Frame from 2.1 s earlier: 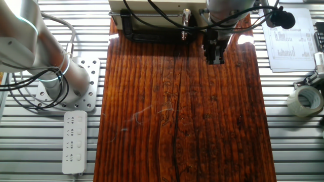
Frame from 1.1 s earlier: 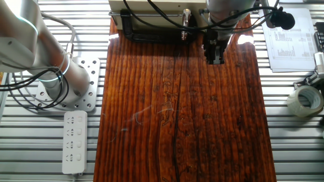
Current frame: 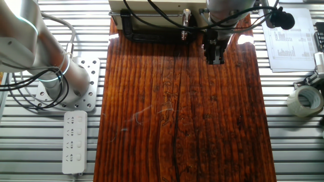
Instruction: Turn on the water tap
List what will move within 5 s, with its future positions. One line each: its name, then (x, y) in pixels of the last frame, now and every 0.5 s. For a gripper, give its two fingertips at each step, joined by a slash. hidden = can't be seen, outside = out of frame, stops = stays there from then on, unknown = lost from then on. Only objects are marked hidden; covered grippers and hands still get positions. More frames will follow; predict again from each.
gripper: (210, 62)/(210, 62) (210, 62)/(210, 62) (210, 62)/(210, 62) (209, 61)/(209, 61) (206, 56)/(206, 56) (199, 49)/(199, 49) (192, 48)/(192, 48) stops

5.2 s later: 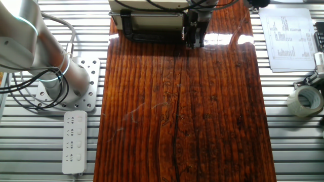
gripper: (190, 47)/(190, 47) (190, 46)/(190, 46) (181, 33)/(181, 33) (180, 29)/(180, 29) (181, 29)/(181, 29) (181, 26)/(181, 26) (179, 23)/(179, 23) (178, 23)/(178, 23) (181, 27)/(181, 27) stops

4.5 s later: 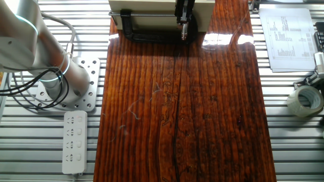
gripper: (181, 27)/(181, 27) (180, 27)/(180, 27) (182, 27)/(182, 27) (182, 27)/(182, 27) (183, 27)/(183, 27) (184, 27)/(184, 27) (185, 27)/(185, 27) (186, 26)/(186, 26) stops

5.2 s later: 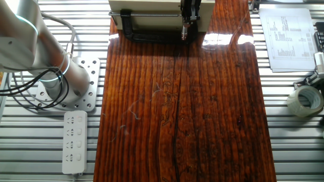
gripper: (188, 26)/(188, 26) (188, 26)/(188, 26) (188, 26)/(188, 26) (188, 26)/(188, 26) (188, 26)/(188, 26) (189, 25)/(189, 25) (191, 23)/(191, 23) (193, 22)/(193, 22) stops

